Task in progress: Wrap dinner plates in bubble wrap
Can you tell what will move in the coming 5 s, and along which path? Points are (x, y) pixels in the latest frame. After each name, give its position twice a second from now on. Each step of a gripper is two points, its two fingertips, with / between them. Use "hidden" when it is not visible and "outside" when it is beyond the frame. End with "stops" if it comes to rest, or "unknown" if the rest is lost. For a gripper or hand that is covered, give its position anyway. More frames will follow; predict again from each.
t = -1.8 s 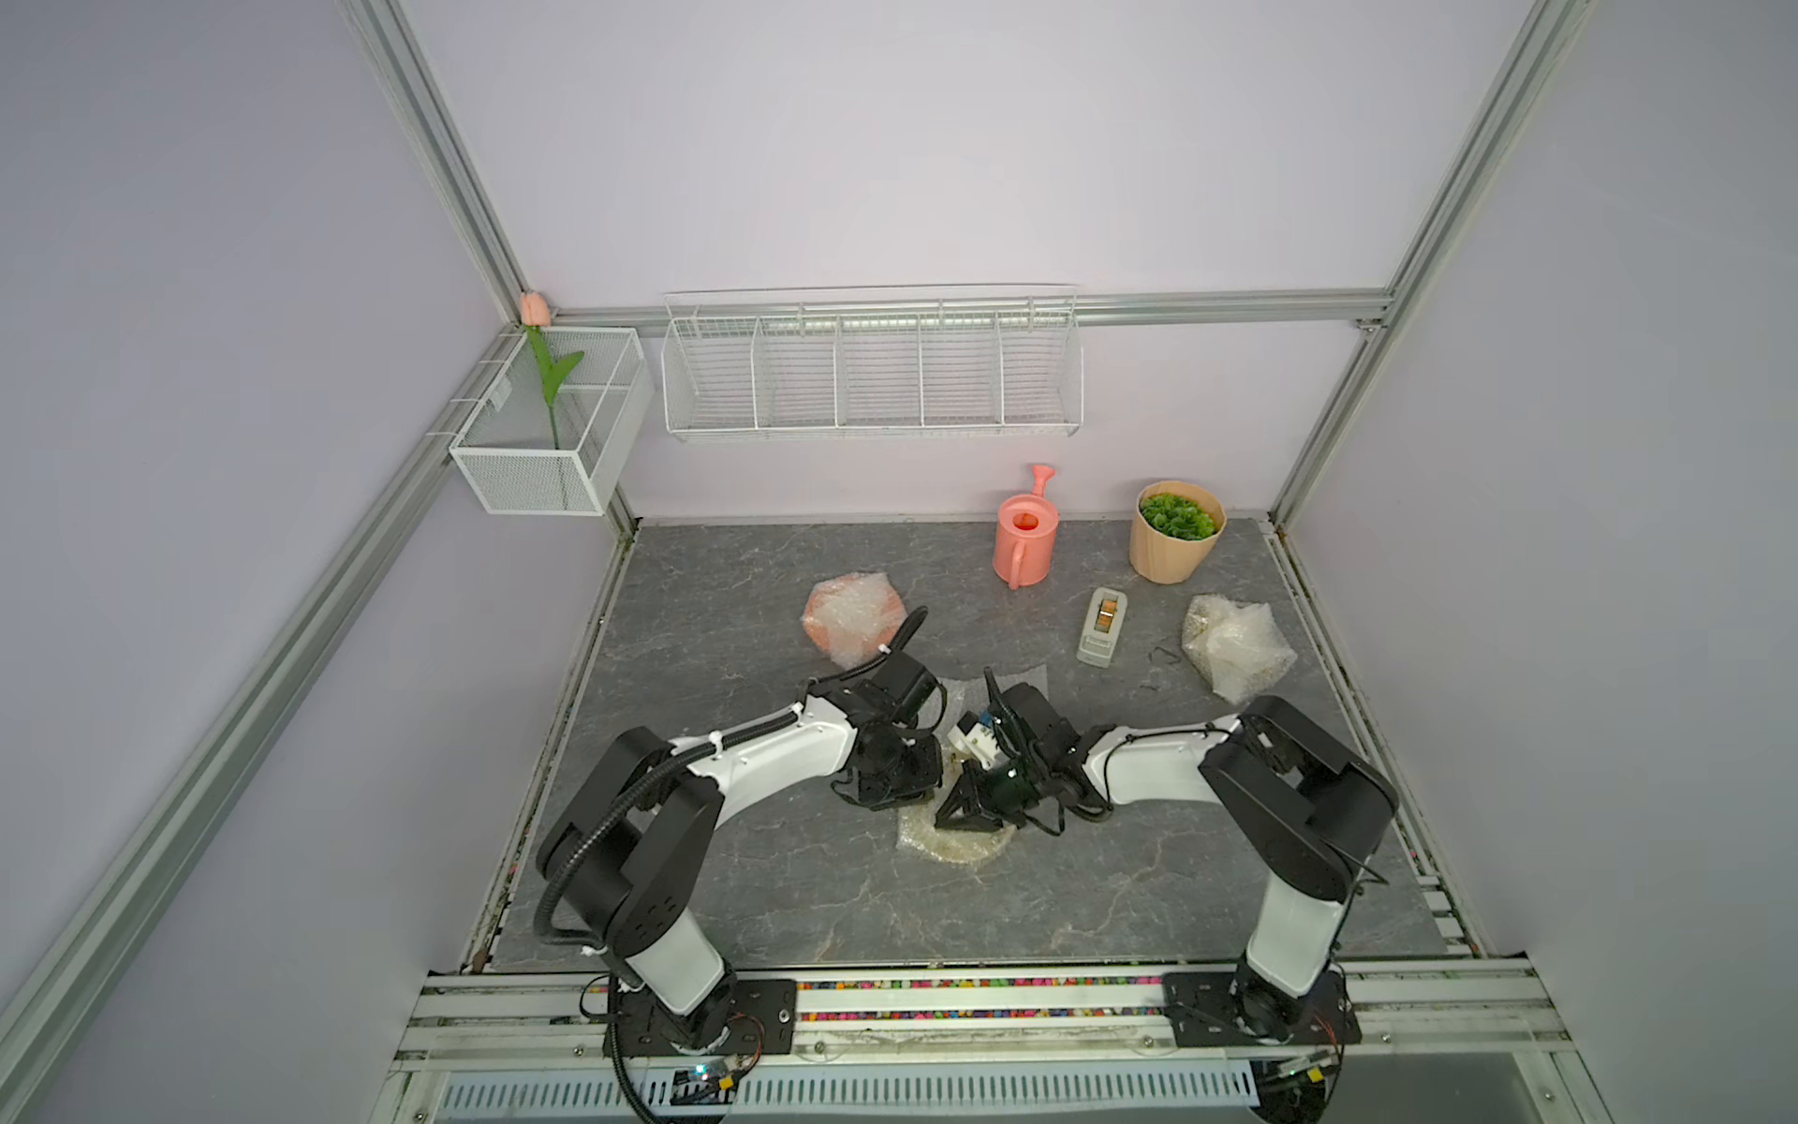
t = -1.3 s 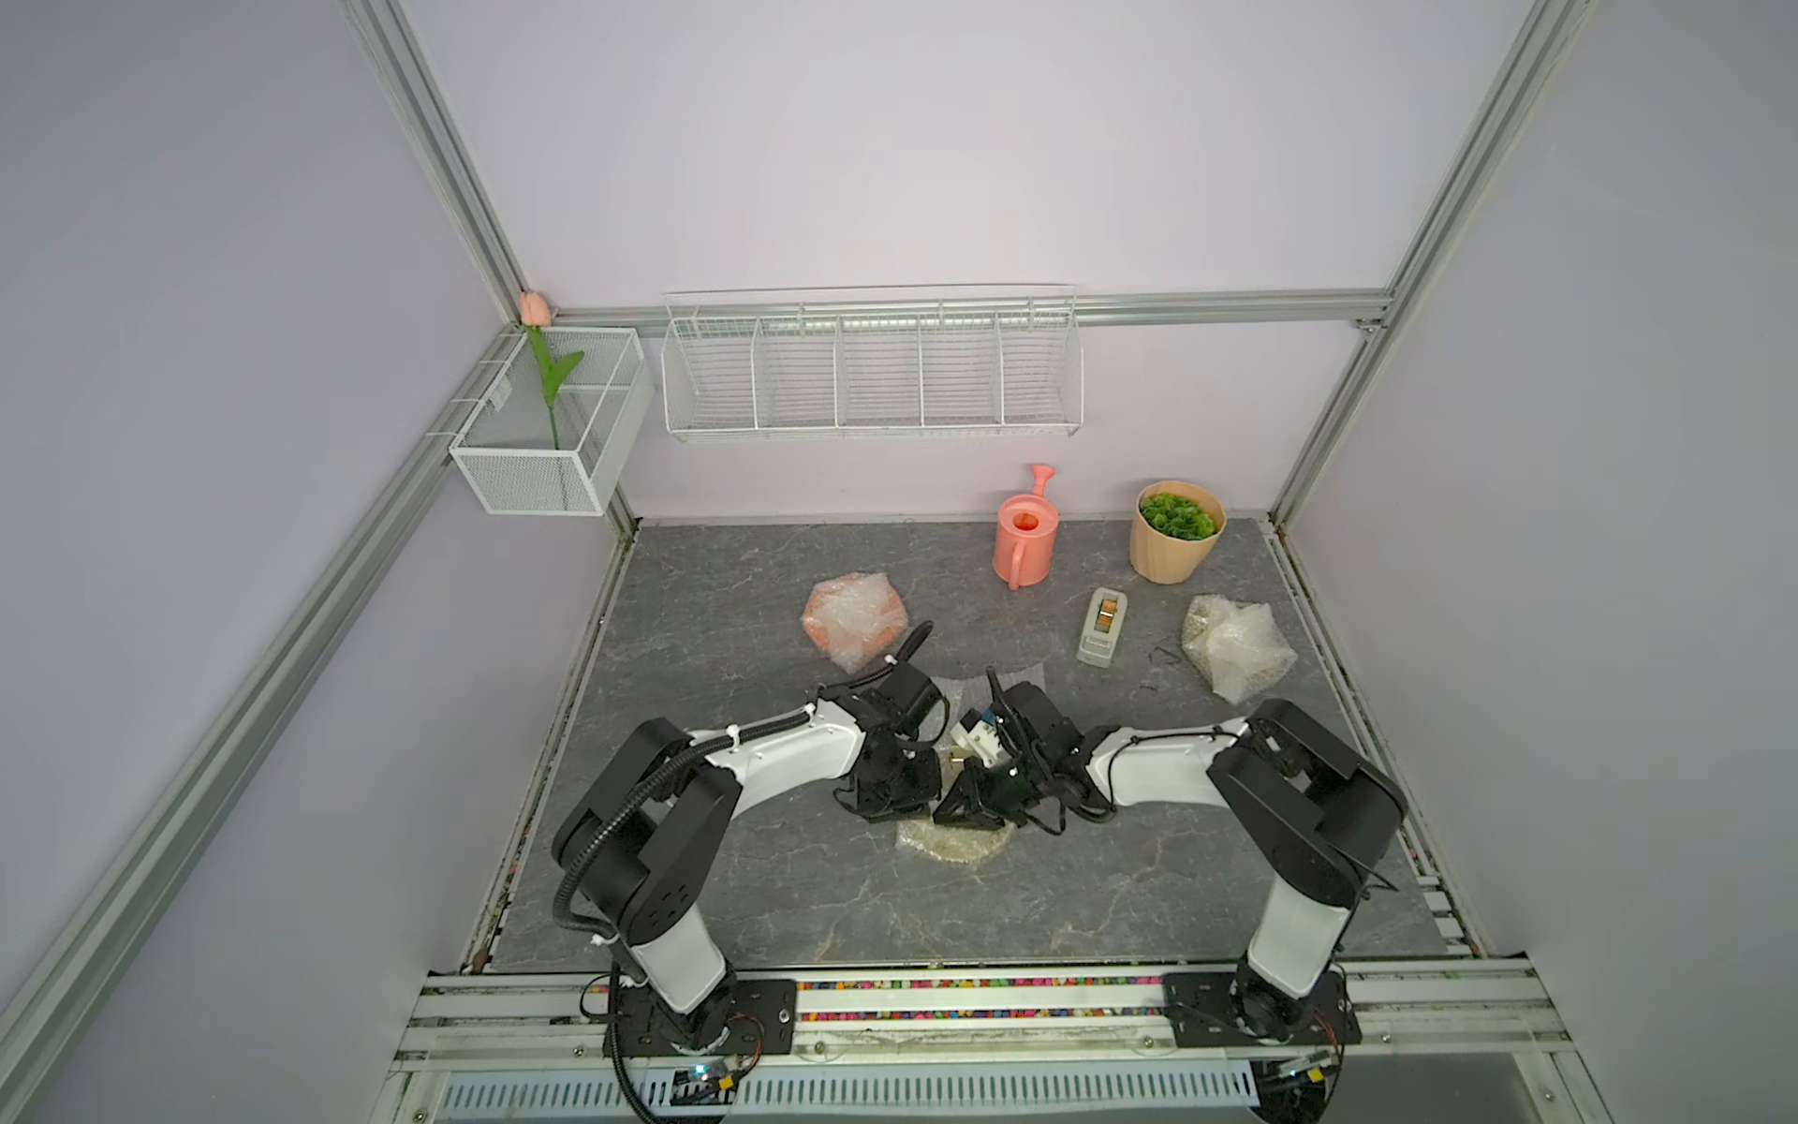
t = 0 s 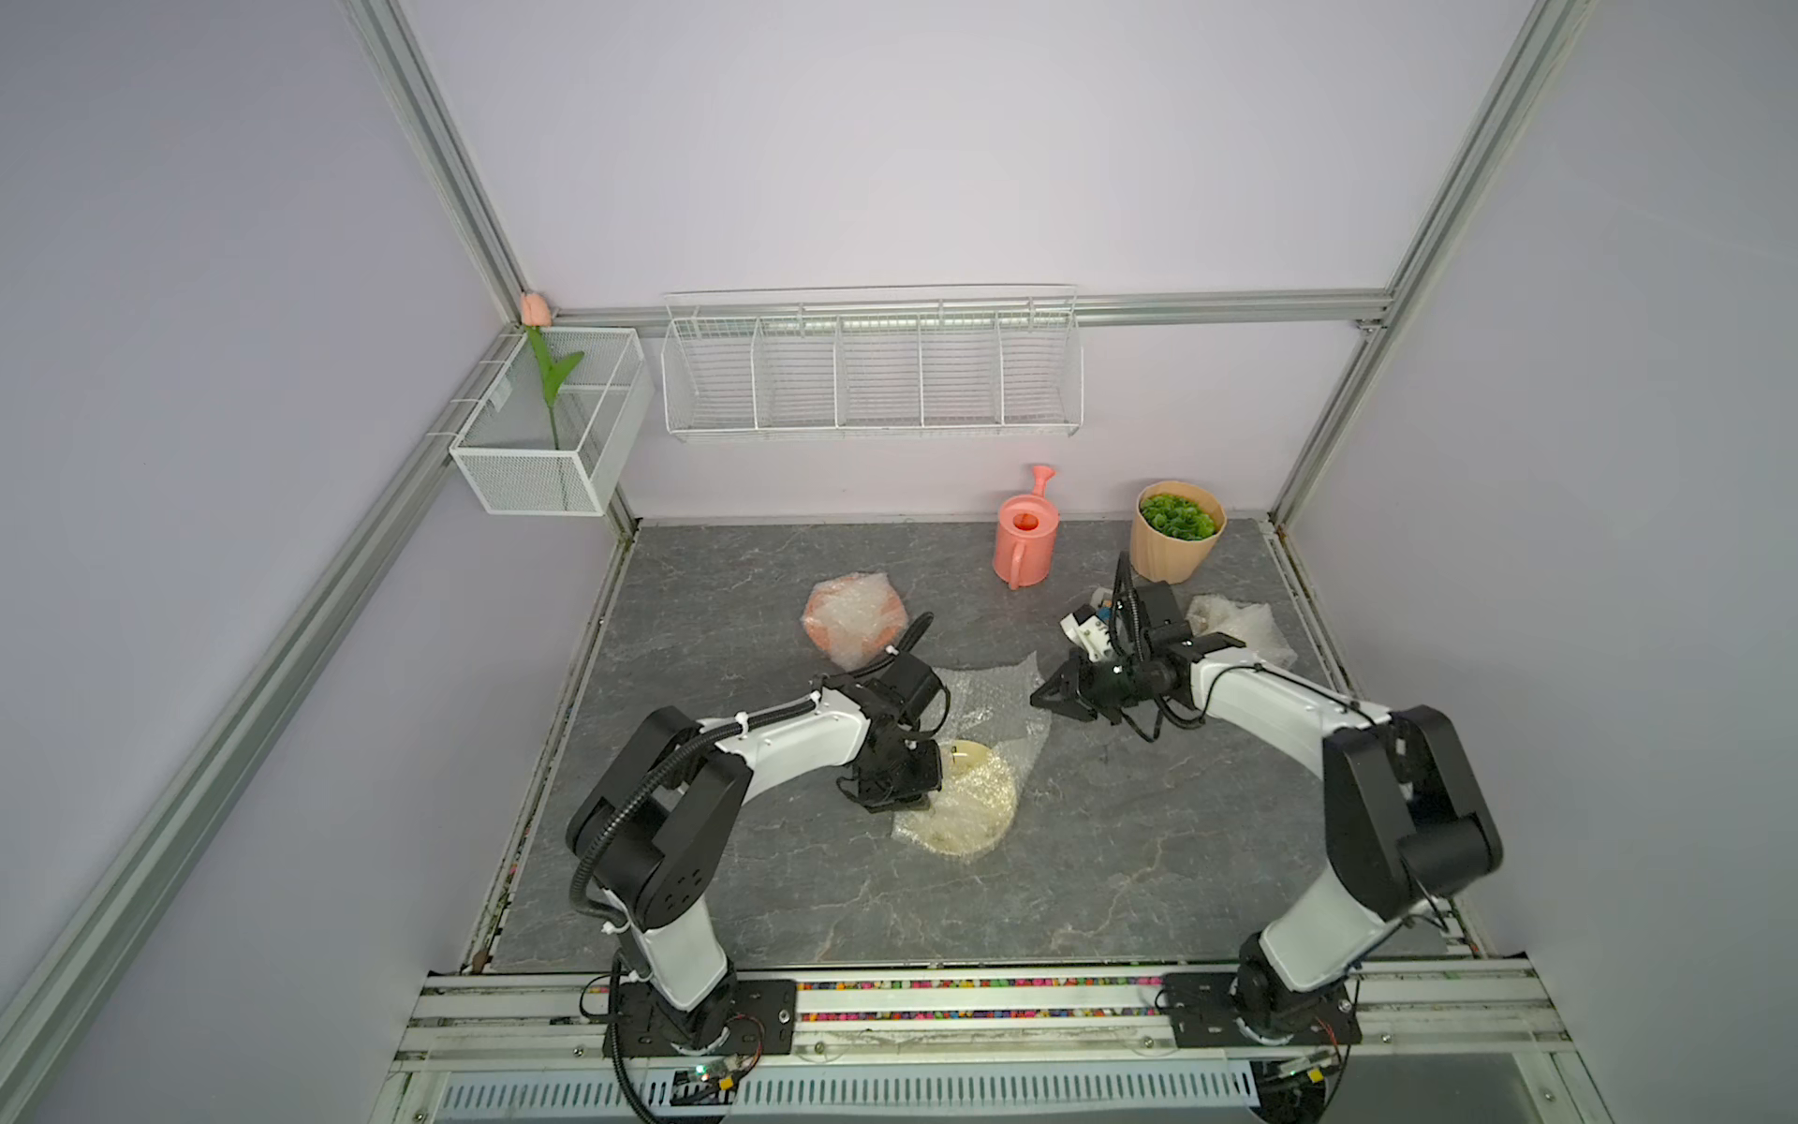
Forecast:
pale yellow plate: (958, 798) (952, 809) (942, 826) stops
clear bubble wrap sheet: (972, 756) (955, 788) (945, 815) stops
robot's right gripper: (1030, 702)/(1032, 703) (950, 804)/(952, 804) (918, 835)/(919, 836) (916, 835)/(917, 835) (943, 784)/(964, 792) (1000, 704)/(1023, 722) (981, 730)/(982, 732) (929, 792)/(931, 792) (934, 764)/(959, 767) (984, 763)/(1018, 758) (972, 756)/(975, 755)

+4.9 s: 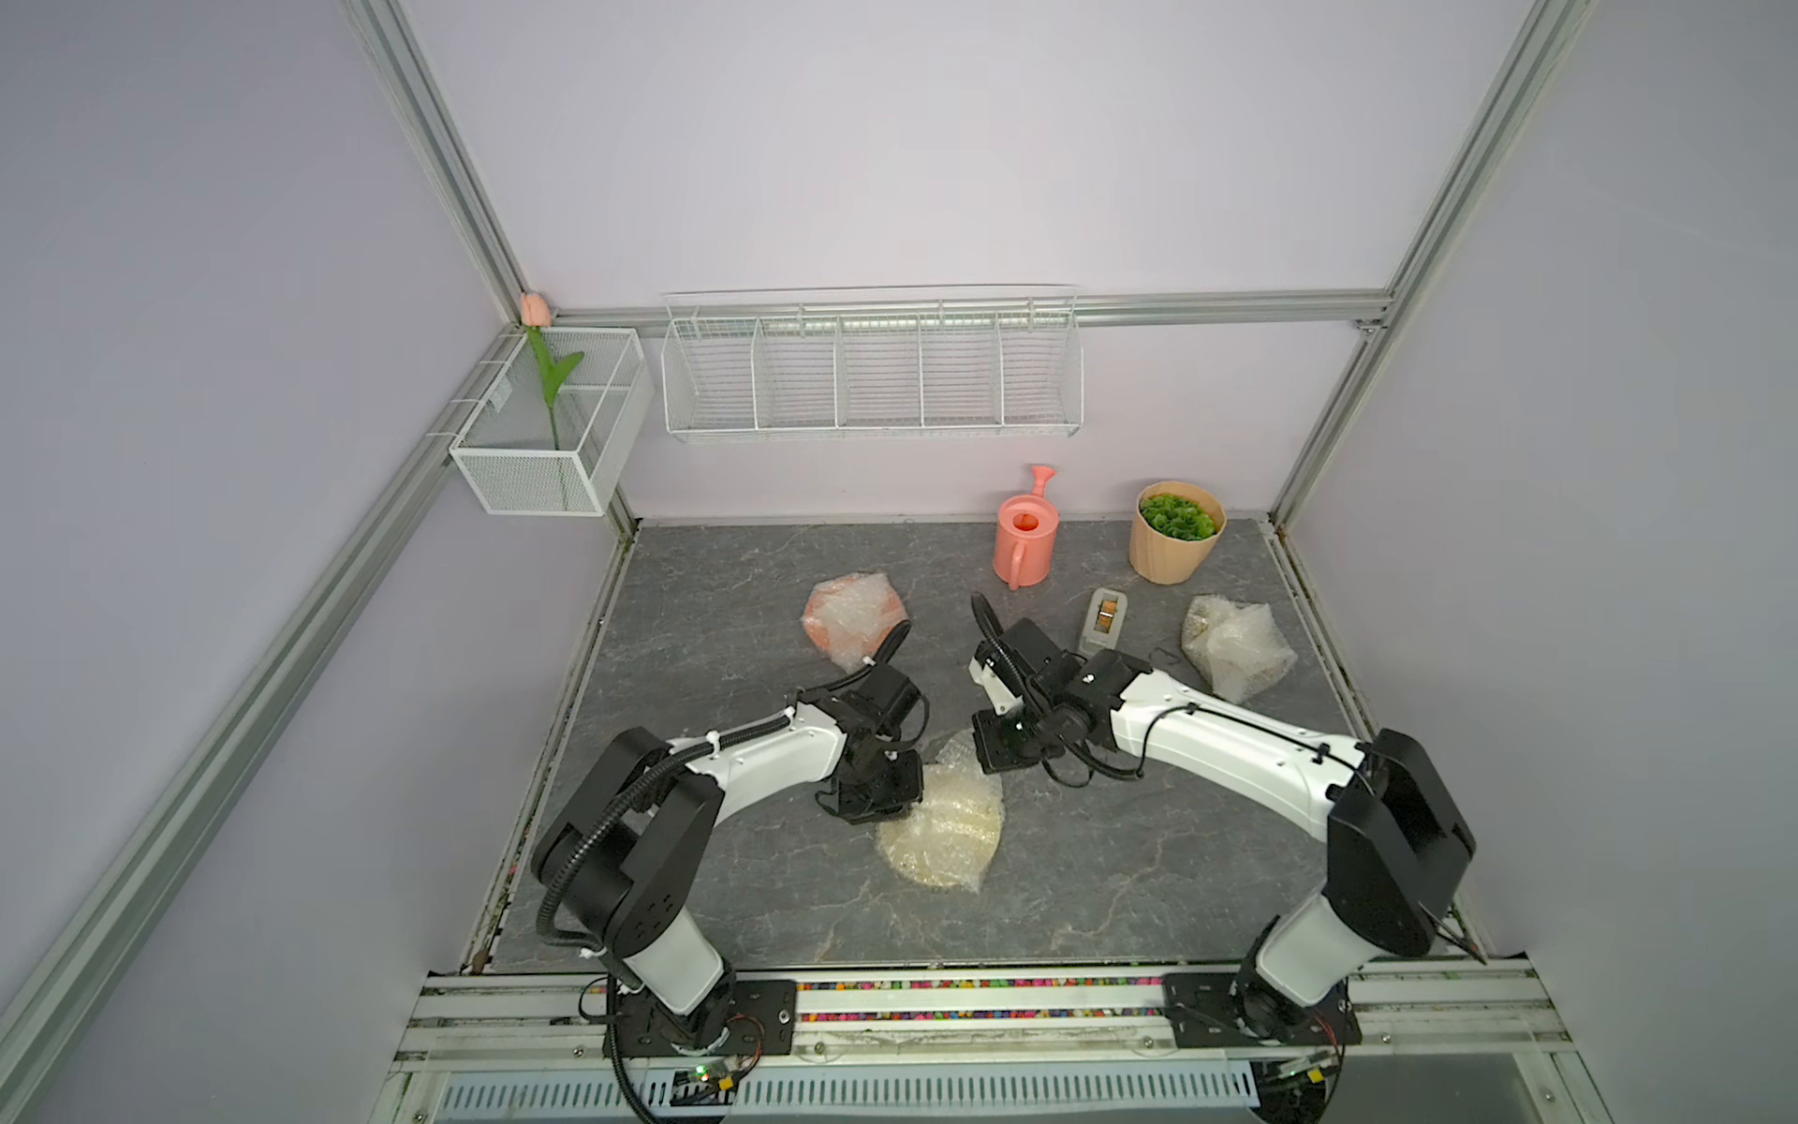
clear bubble wrap sheet: (941, 818) (944, 816) (946, 820) (945, 826) (934, 842) (930, 854) (935, 857) (930, 860) (930, 860) (933, 857) (950, 847)
robot's left gripper: (909, 815)/(911, 815) (910, 815)/(912, 815) (911, 815)/(913, 814) (917, 814)/(919, 813) (897, 810)/(907, 805) (938, 822)/(940, 821) (943, 825)/(944, 824) (931, 836)/(941, 832) (916, 871)/(927, 869) (917, 876)/(919, 876) (942, 870)/(943, 869)
robot's right gripper: (978, 756)/(982, 755) (964, 747)/(1002, 739) (974, 741)/(978, 740) (926, 823)/(928, 823) (909, 840)/(911, 840) (912, 857)/(914, 857) (933, 835)/(948, 833) (946, 859)/(948, 859) (949, 855)/(951, 855) (951, 844)/(959, 844) (1031, 706)/(1048, 712)

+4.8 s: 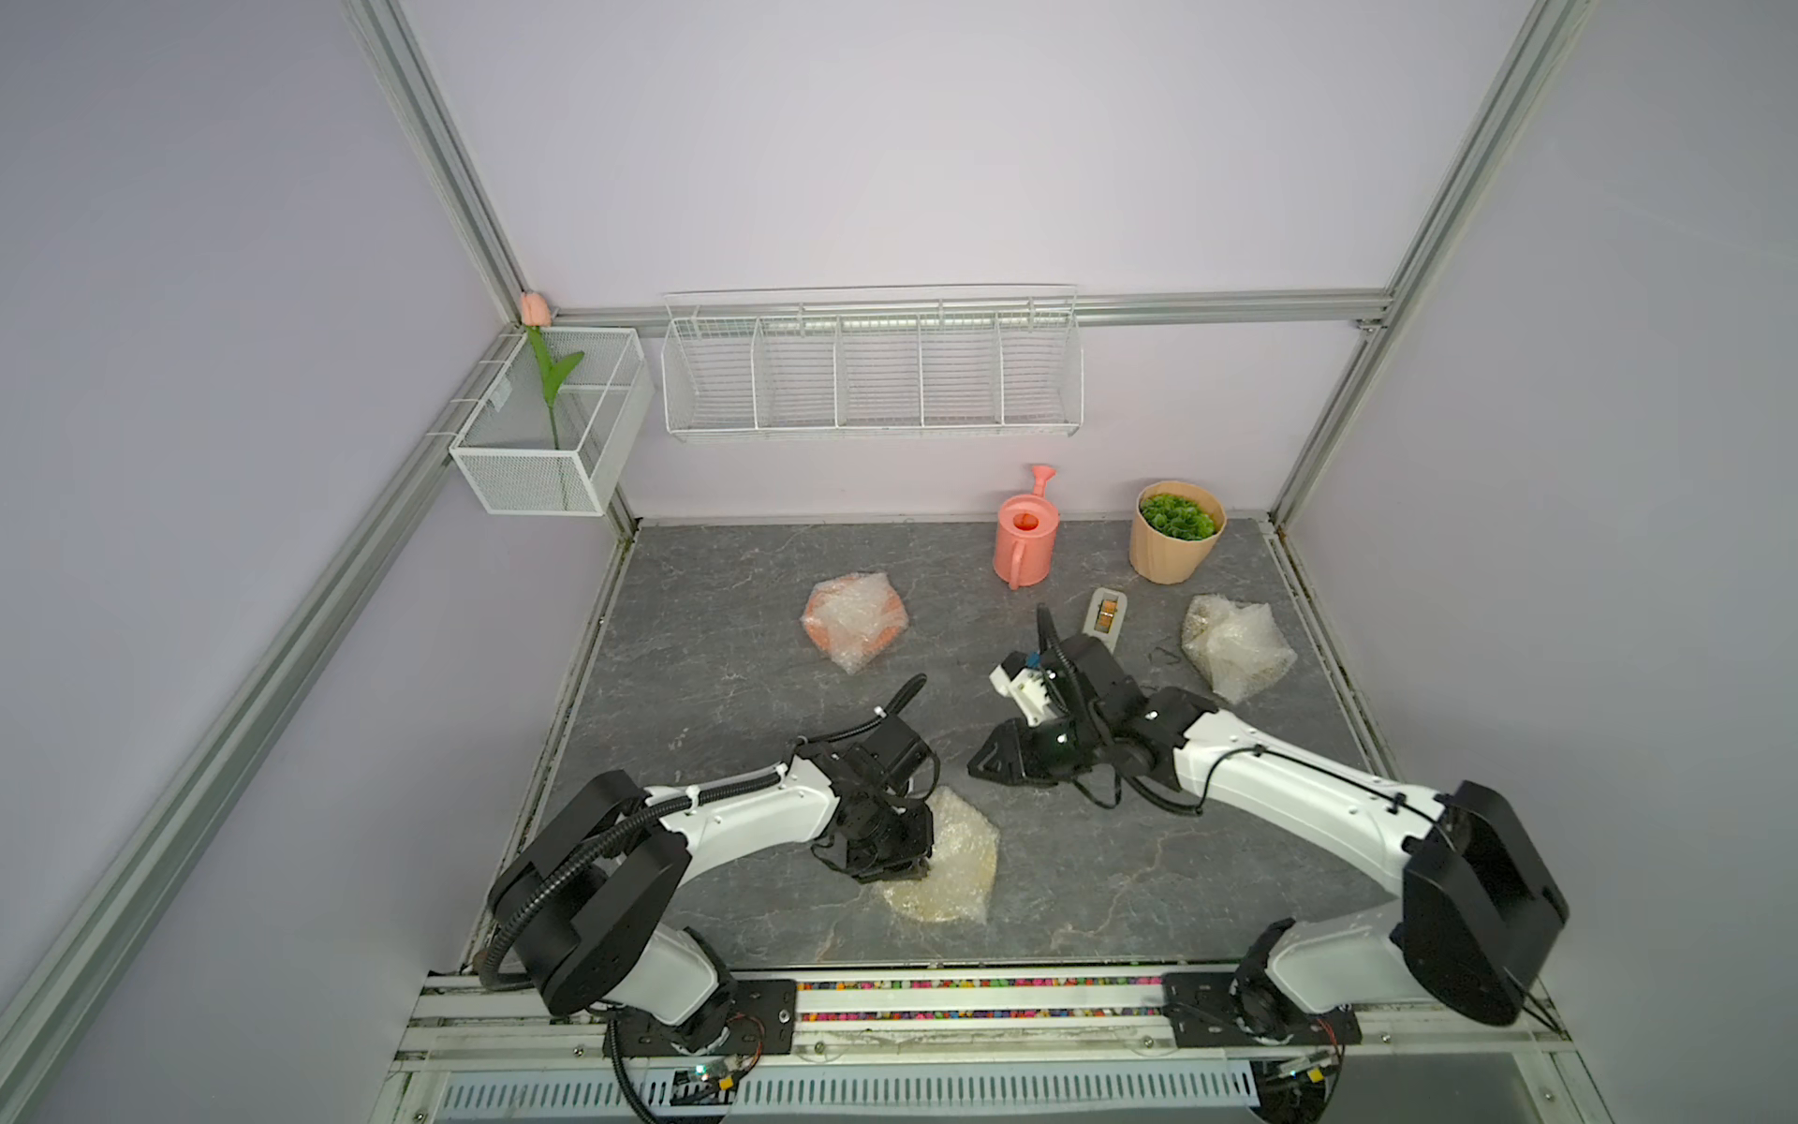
pale yellow plate: (935, 863) (972, 835) (950, 795) stops
clear bubble wrap sheet: (935, 857) (972, 832) (950, 792) stops
robot's left gripper: (923, 877)/(925, 876) (963, 848)/(965, 847) (939, 812)/(941, 811) stops
robot's right gripper: (970, 770)/(987, 772) (1098, 665)/(1112, 678) (1106, 625)/(1115, 640) (1095, 622)/(1102, 637) (1094, 625)/(1096, 631) (1094, 627)/(1095, 629) (1085, 667)/(1086, 669) (1068, 728)/(1069, 730) (1059, 759)/(1069, 775) (1084, 663)/(1099, 688) (1082, 651)/(1088, 662)

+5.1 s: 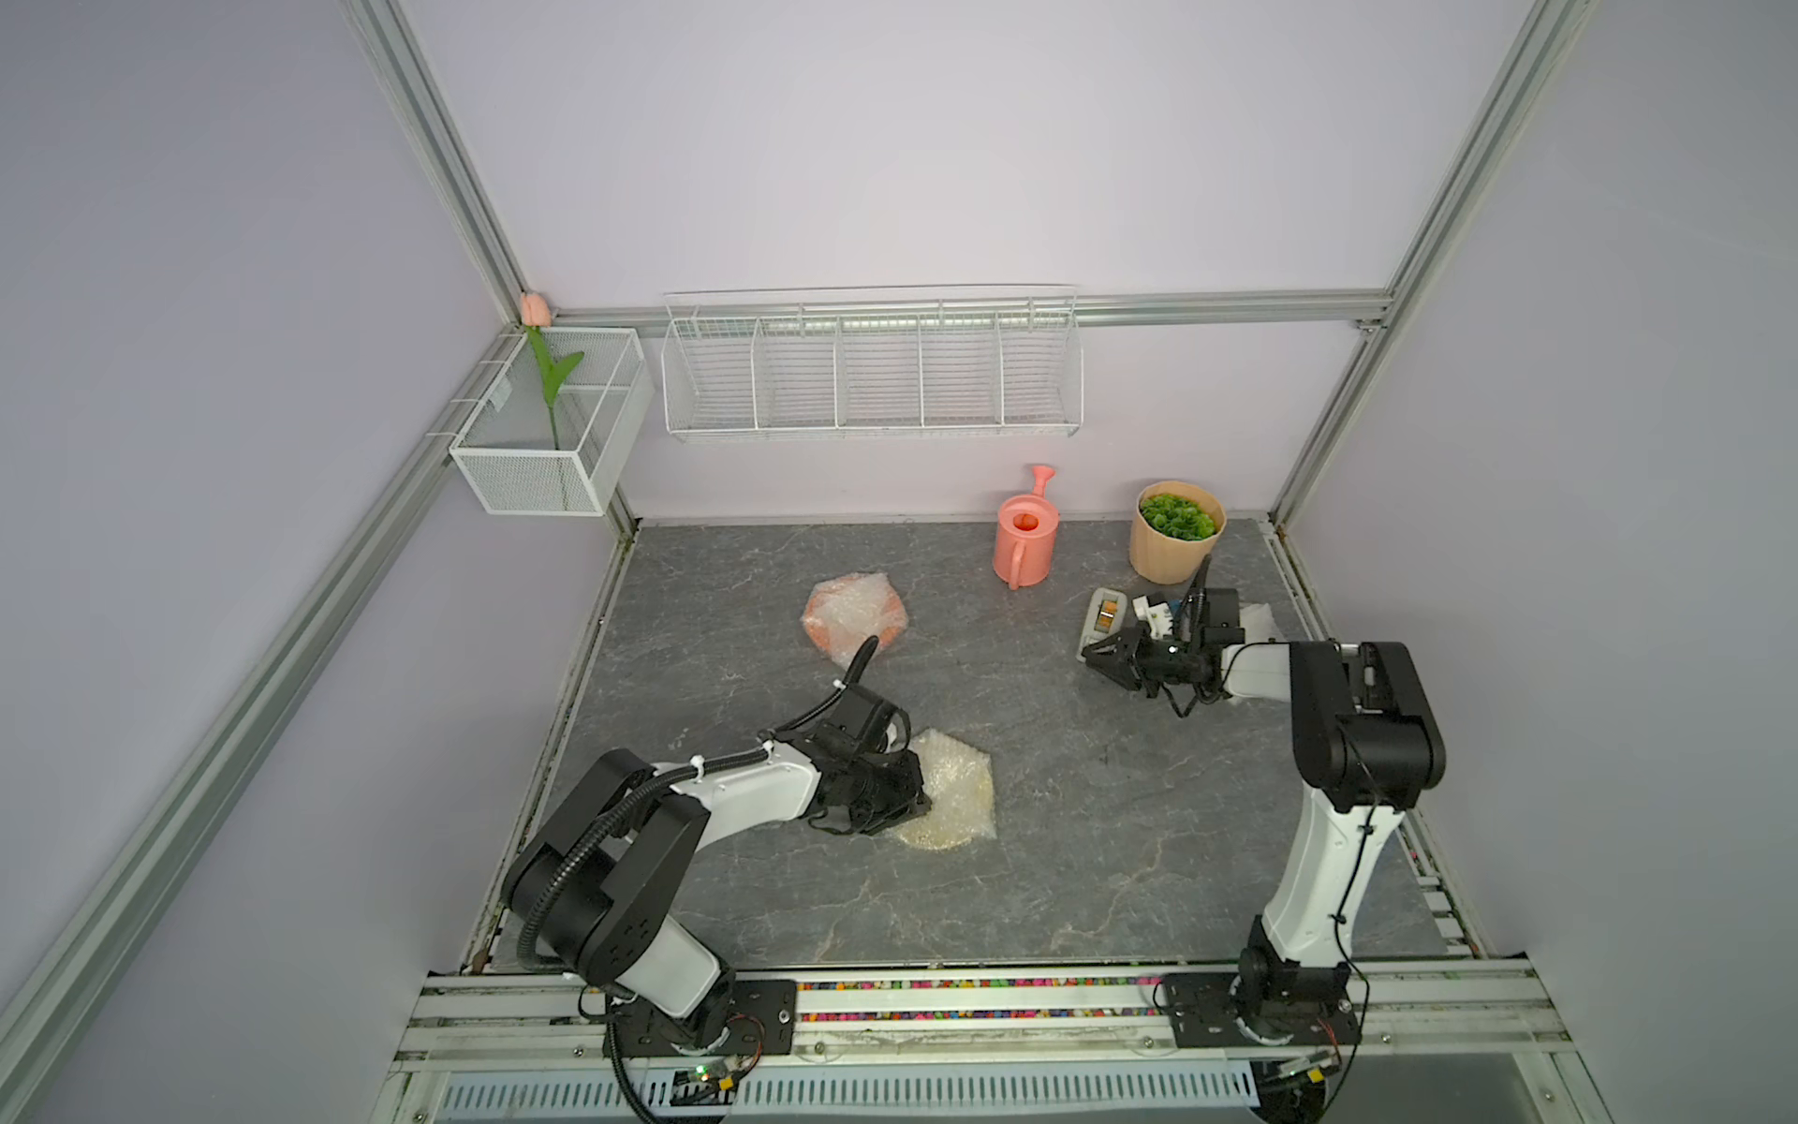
robot's right gripper: (1083, 651)/(1087, 660) (1087, 661)/(1088, 663) (1091, 674)/(1092, 676) (1059, 705)/(1061, 705) (1016, 845)/(1018, 845) (925, 851)/(927, 851) (913, 781)/(916, 781) (925, 769)/(927, 769) (934, 744)/(963, 744) (923, 782)/(925, 782) (925, 782)/(927, 782)

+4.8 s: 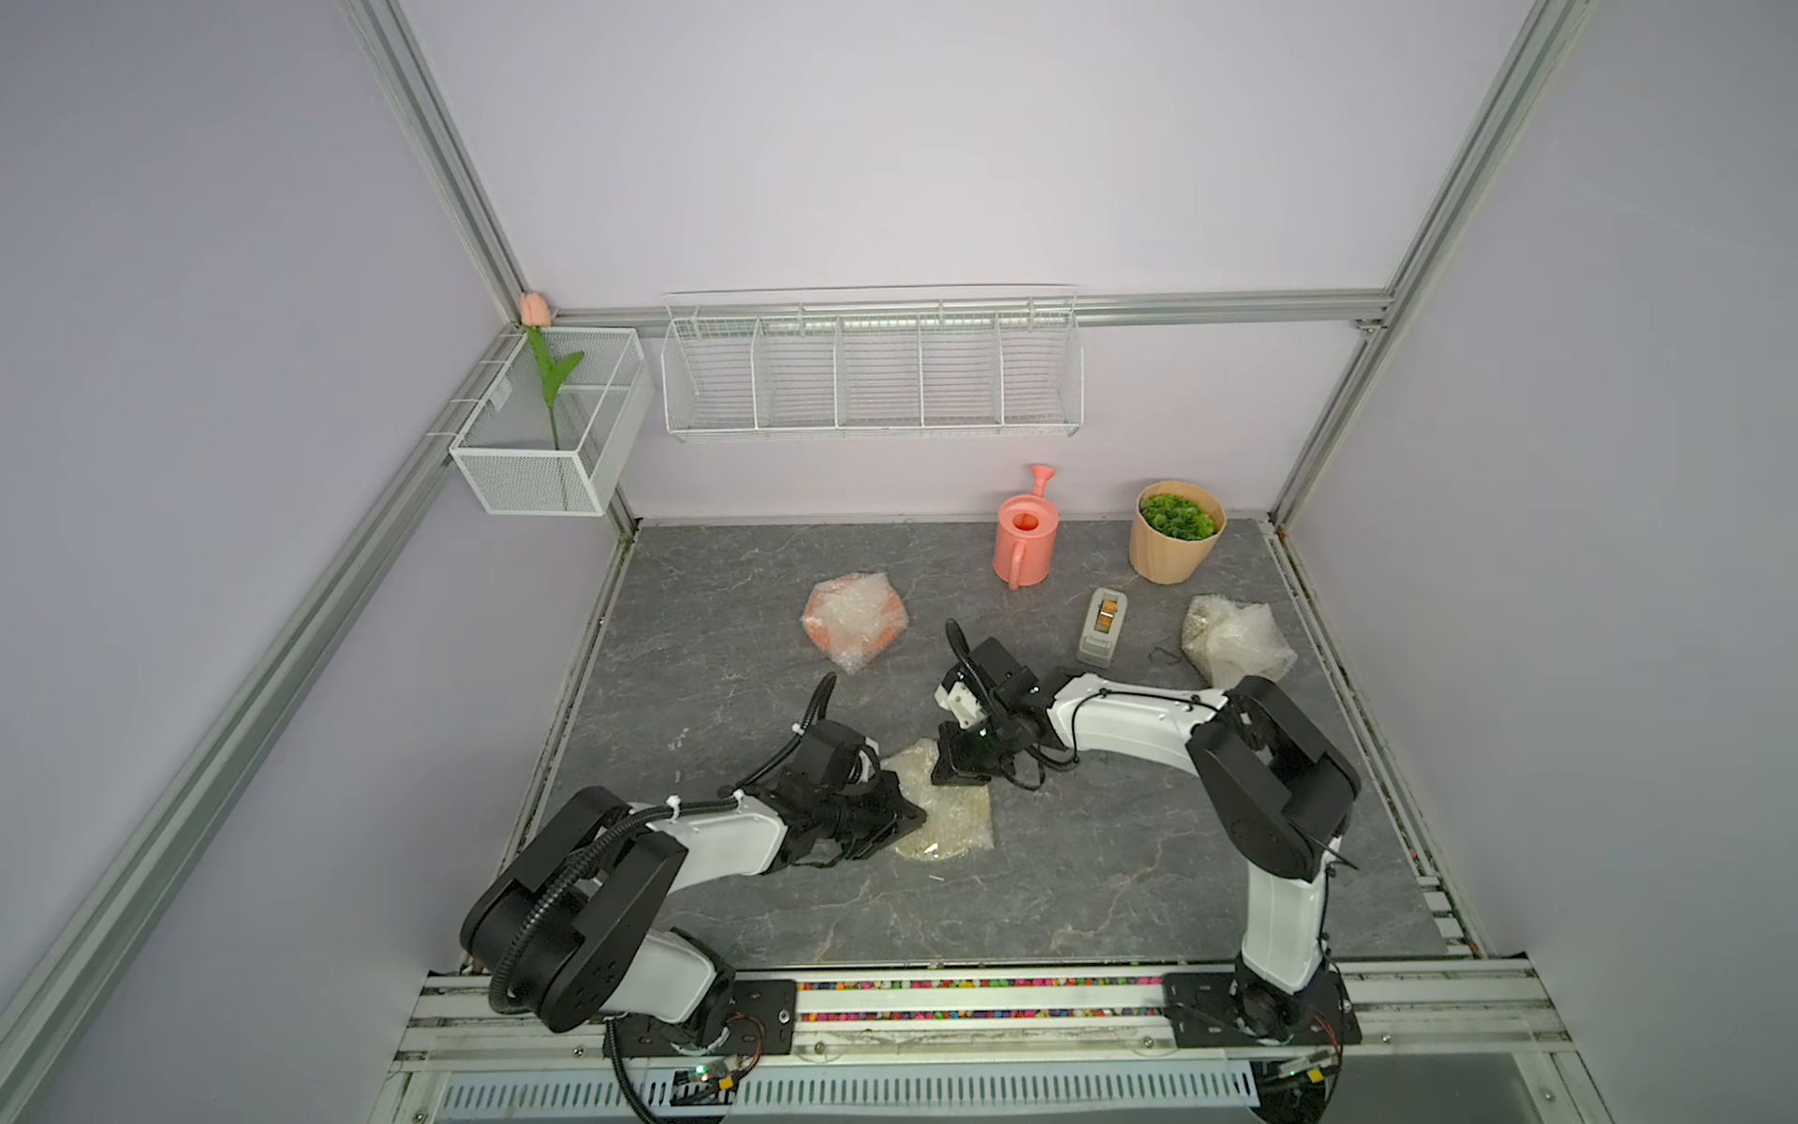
pale yellow plate: (933, 801) (933, 801) (937, 818) (948, 871) (950, 909) (935, 899) (944, 725) (964, 669) stops
clear bubble wrap sheet: (933, 801) (933, 801) (937, 817) (948, 868) (950, 907) (935, 899) (944, 725) (964, 669) stops
robot's left gripper: (921, 823)/(923, 822) (921, 825)/(922, 824) (921, 830)/(922, 829) (942, 912)/(943, 912) (943, 938)/(945, 937) (883, 897)/(916, 876) (801, 803)/(844, 776) (781, 791)/(847, 761) (708, 725)/(776, 692) (679, 701)/(751, 684) (685, 681)/(755, 670)
robot's right gripper: (933, 780)/(935, 780) (928, 811)/(931, 811) (927, 853)/(929, 853) (979, 785)/(987, 787) (997, 885)/(1026, 893) (986, 887)/(990, 889) (993, 730)/(997, 732) (1015, 651)/(1047, 666) (1163, 668)/(1225, 678) stops

